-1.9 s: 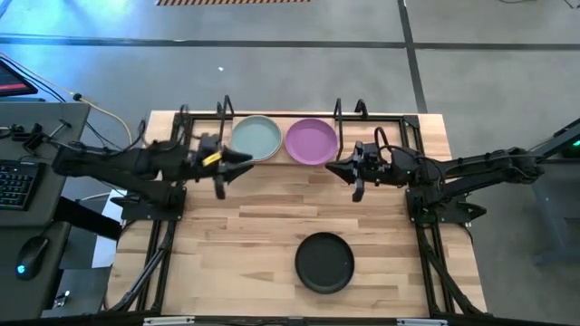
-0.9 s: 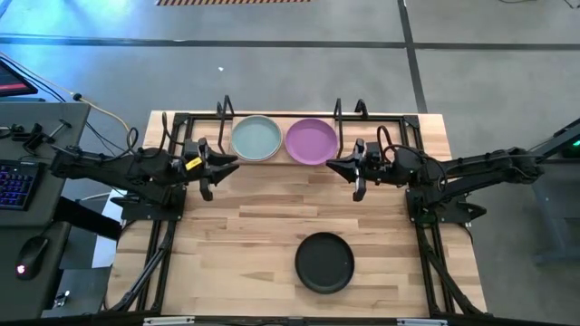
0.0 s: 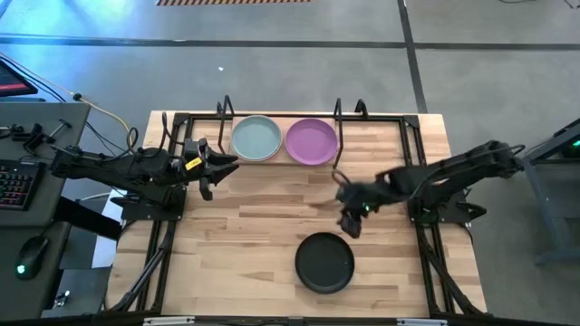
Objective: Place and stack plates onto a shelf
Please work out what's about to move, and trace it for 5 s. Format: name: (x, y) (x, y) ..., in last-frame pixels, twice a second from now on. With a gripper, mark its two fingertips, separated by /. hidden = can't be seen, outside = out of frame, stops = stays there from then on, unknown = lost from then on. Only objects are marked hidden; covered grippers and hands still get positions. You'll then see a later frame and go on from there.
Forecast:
black plate: (324, 263) (326, 266) (327, 269) (328, 272) (307, 213) (324, 150) (356, 114) (372, 97) (374, 100) (369, 120) (361, 131)
robot's right gripper: (336, 221)/(340, 212) (347, 245)/(354, 238) (341, 248)/(348, 242) (344, 251)/(344, 251) (310, 198)/(310, 198) (342, 133)/(342, 133) (393, 96)/(393, 96) (395, 89)/(395, 89) (401, 95)/(401, 95) (393, 120)/(393, 120) (385, 128)/(385, 128)

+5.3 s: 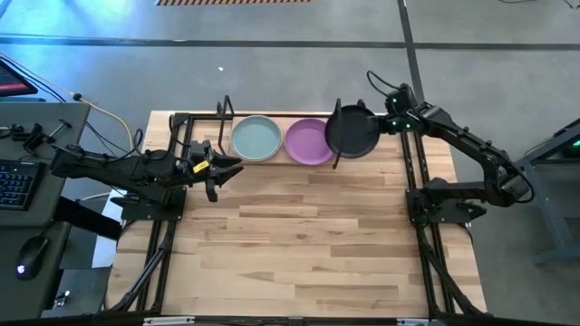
black plate: (353, 131) (339, 132) (328, 134) (322, 137) (313, 142) stops
robot's right gripper: (376, 127)/(376, 127) (362, 128)/(362, 128) (350, 131)/(350, 131) (344, 133)/(344, 133) (339, 133)/(345, 133) (354, 137)/(361, 135) (362, 156)/(366, 154) (343, 170)/(344, 166) (331, 167)/(331, 167) (336, 157)/(336, 157) (335, 156)/(335, 156)

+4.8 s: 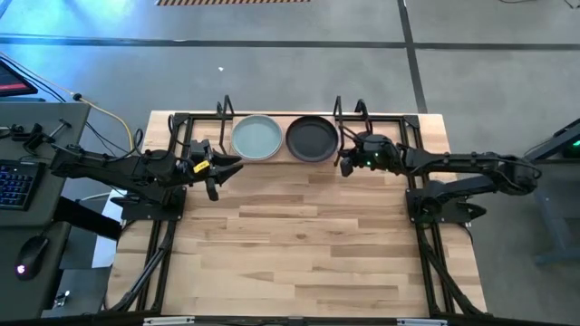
robot's left gripper: (241, 159)/(243, 165) (241, 158)/(243, 164) (241, 156)/(243, 163) (241, 156)/(242, 163) (241, 156)/(242, 163) (241, 158)/(242, 165) (241, 165)/(241, 173) (222, 152)/(222, 160) (212, 147)/(212, 154) (210, 157)/(210, 157) (220, 165)/(220, 165)
robot's right gripper: (338, 152)/(338, 152) (330, 161)/(330, 161) stops

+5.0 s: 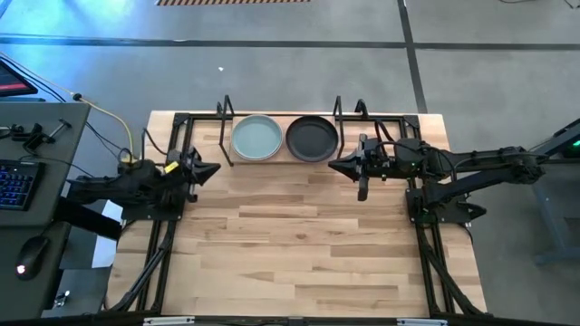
robot's left gripper: (220, 165)/(220, 165) (225, 170)/(225, 170) (229, 179)/(229, 179) stops
robot's right gripper: (329, 164)/(329, 164) (329, 165)/(329, 165) (329, 166)/(329, 166) (342, 167)/(342, 167) (357, 182)/(357, 182) (375, 174)/(375, 174) (372, 178)/(372, 178) (369, 184)/(369, 184) (367, 185)/(367, 185) (364, 189)/(364, 189) (364, 189)/(364, 189)

